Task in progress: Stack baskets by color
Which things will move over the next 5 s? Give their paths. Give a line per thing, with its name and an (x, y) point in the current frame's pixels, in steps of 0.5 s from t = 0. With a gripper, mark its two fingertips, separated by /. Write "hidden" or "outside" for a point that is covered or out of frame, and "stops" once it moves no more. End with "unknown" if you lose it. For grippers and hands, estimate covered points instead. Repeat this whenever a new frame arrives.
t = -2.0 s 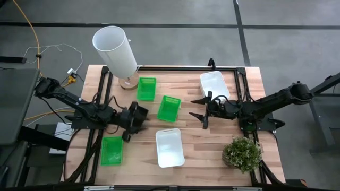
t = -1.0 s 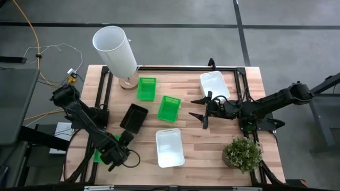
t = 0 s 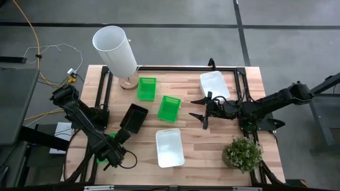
green plastic basket: (109, 148) (109, 148) (109, 148) (115, 156) (134, 166) (151, 132) (148, 121) (148, 118) (150, 118) (164, 105) (167, 105)
robot's left gripper: (121, 141)/(115, 146) (121, 141)/(115, 145) (119, 144)/(117, 145) (121, 150)/(121, 150) (140, 158)/(140, 158) (153, 114)/(153, 114) (149, 109)/(149, 109) (149, 113)/(149, 113) (150, 111)/(150, 111) (159, 99)/(159, 99) (160, 101)/(160, 101)
robot's right gripper: (189, 113)/(190, 103) (189, 113)/(190, 103) (189, 113)/(190, 103) (189, 113)/(190, 103) (189, 113)/(190, 103) (189, 113)/(190, 103) (189, 112)/(190, 102) (189, 109)/(190, 106) (189, 106)/(189, 106) stops

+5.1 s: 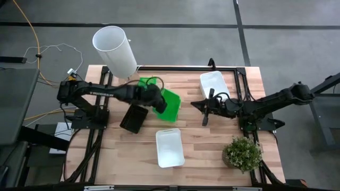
green plastic basket: (167, 105) (169, 108) (169, 110) stops
robot's left gripper: (159, 100)/(159, 100) (160, 104)/(160, 104) (161, 105)/(161, 105) (160, 106)/(161, 107) (160, 100)/(164, 103) (163, 99)/(165, 104) (155, 107)/(156, 113) (154, 104)/(155, 110) (156, 101)/(157, 106) (152, 95)/(154, 102) (151, 95)/(152, 101)

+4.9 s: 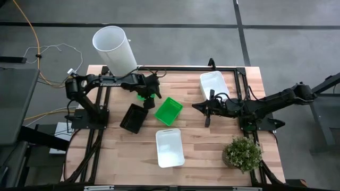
green plastic basket: (147, 89) (147, 89) (150, 87) (156, 84) (162, 86) (169, 104) (169, 109) stops
robot's left gripper: (151, 94)/(152, 101) (149, 95)/(150, 101) (149, 98)/(149, 98) (158, 97)/(158, 97) (163, 102)/(163, 102) (166, 117)/(166, 117) (165, 121)/(165, 121) (165, 121)/(165, 121) (166, 115)/(163, 120) (164, 107)/(163, 116) (151, 104)/(151, 112)

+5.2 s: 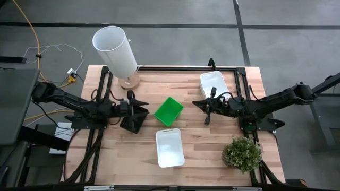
white plastic basket: (170, 148) (170, 148) (170, 148) (170, 148) (170, 148) (171, 148) (178, 151) (190, 153) (189, 146) (183, 133) (184, 121)
robot's right gripper: (192, 102)/(192, 102) (189, 114)/(189, 111) (181, 131)/(185, 124) (179, 143)/(184, 136) (178, 144)/(183, 137) (178, 145)/(183, 139) (182, 141)/(182, 141) (188, 135)/(188, 135) (186, 138)/(186, 138) (181, 111)/(181, 111) (184, 98)/(184, 98)

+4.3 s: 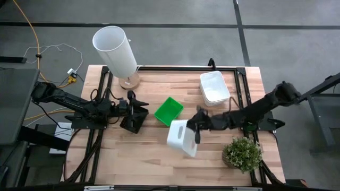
white plastic basket: (182, 137) (183, 126) (184, 114) (184, 108) (200, 76) (213, 75) (215, 80) (216, 80) (216, 80) (216, 82) (216, 85)
robot's right gripper: (180, 124)/(180, 124) (185, 98)/(185, 98) (184, 99)/(184, 99) (185, 93)/(185, 93) (207, 63)/(207, 63) (220, 69)/(220, 69) (224, 74)/(224, 74) (222, 74)/(222, 74) (222, 74)/(222, 74) (224, 75)/(224, 75) (223, 80)/(223, 80)

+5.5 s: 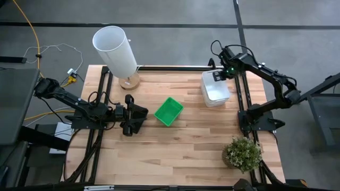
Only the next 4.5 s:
robot's left gripper: (147, 110)/(147, 118) (147, 109)/(147, 118) (148, 107)/(148, 115) (147, 107)/(148, 115) (148, 107)/(148, 116) (148, 107)/(148, 115) (148, 107)/(148, 115) (143, 104)/(143, 104) (138, 106)/(138, 106) (136, 106)/(136, 106)
robot's right gripper: (222, 79)/(225, 78) (224, 83)/(232, 79) (212, 84)/(218, 79) (200, 106)/(199, 96) (195, 108)/(195, 98) (195, 104)/(195, 102) stops

